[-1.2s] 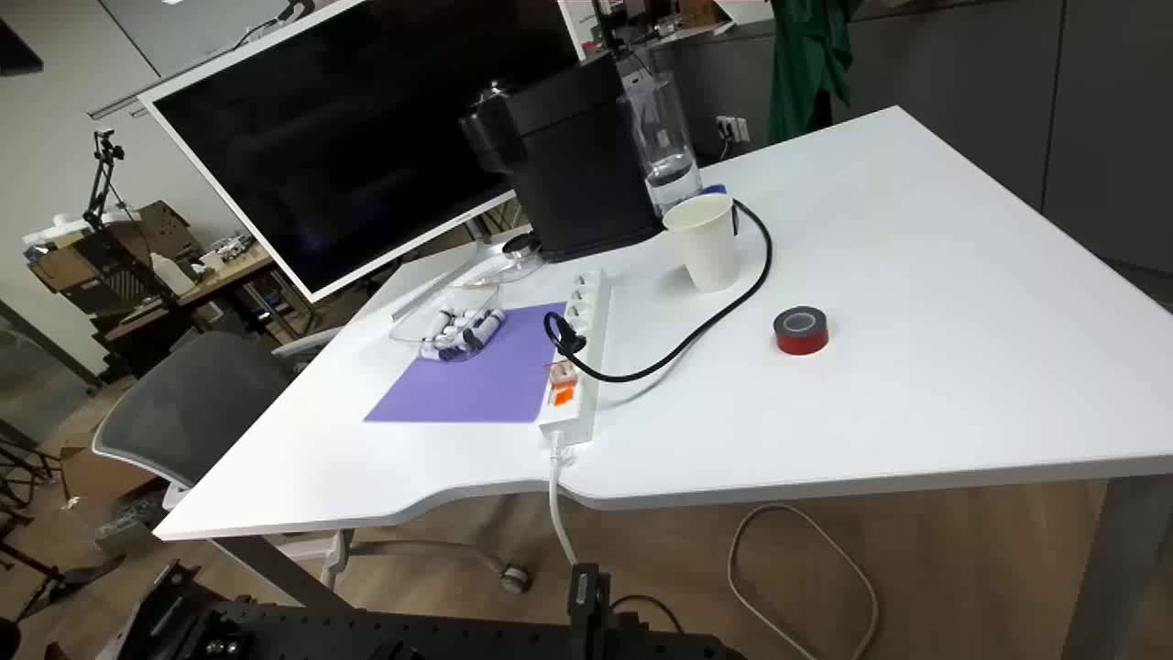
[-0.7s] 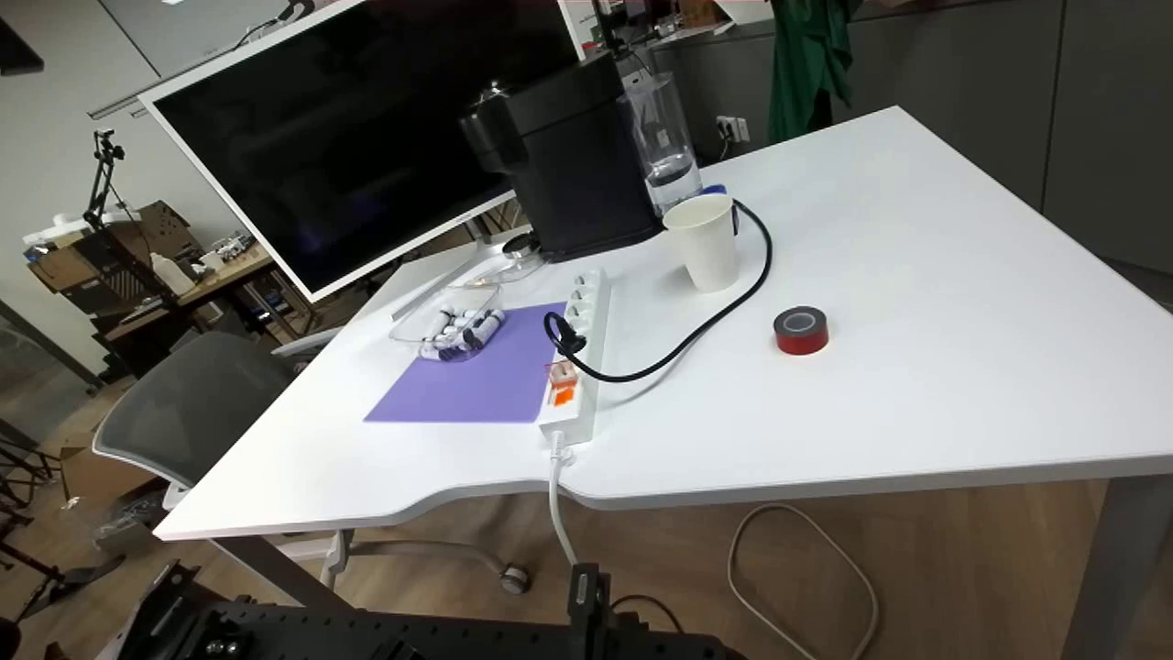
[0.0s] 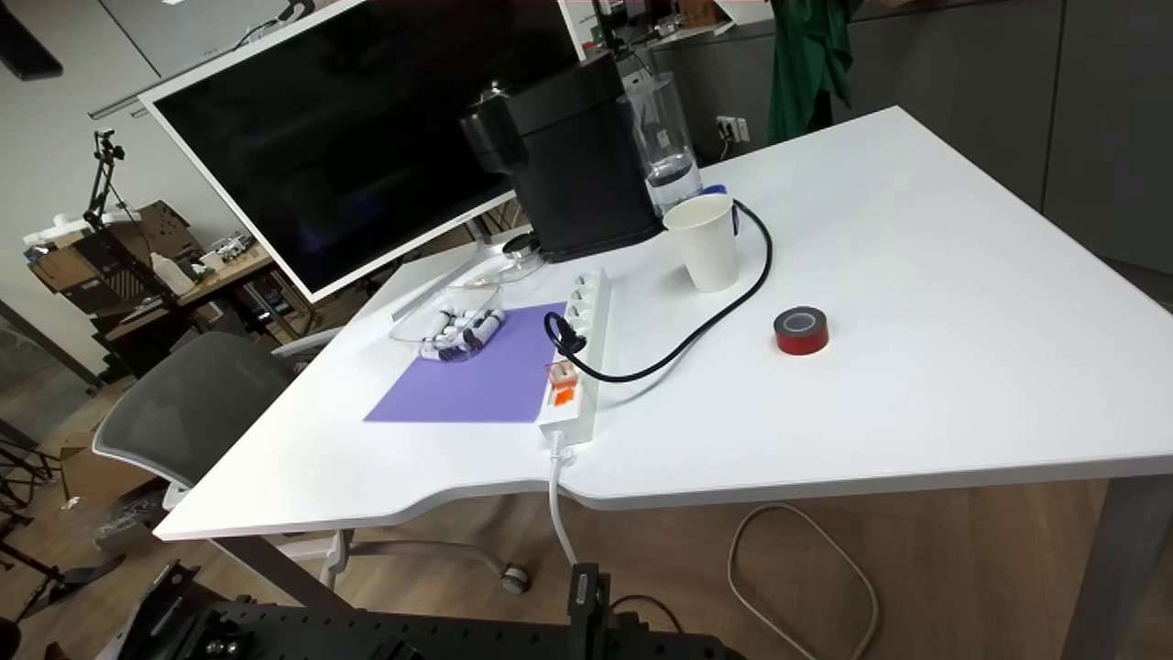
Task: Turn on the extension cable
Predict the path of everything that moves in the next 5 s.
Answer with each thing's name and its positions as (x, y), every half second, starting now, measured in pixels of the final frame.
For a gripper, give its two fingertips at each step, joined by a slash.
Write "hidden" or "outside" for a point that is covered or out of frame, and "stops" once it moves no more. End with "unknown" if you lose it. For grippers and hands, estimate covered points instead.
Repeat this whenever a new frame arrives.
black robot gripper: (50, 73)/(95, 0) (284, 138)/(335, 78) (414, 218)/(438, 201) (464, 269)/(479, 262) (490, 303)/(502, 298) (510, 332)/(522, 327) (529, 359)/(540, 353) (542, 367)/(553, 363) (554, 377)/(565, 373) (556, 385)/(567, 381) (558, 393)/(569, 389)

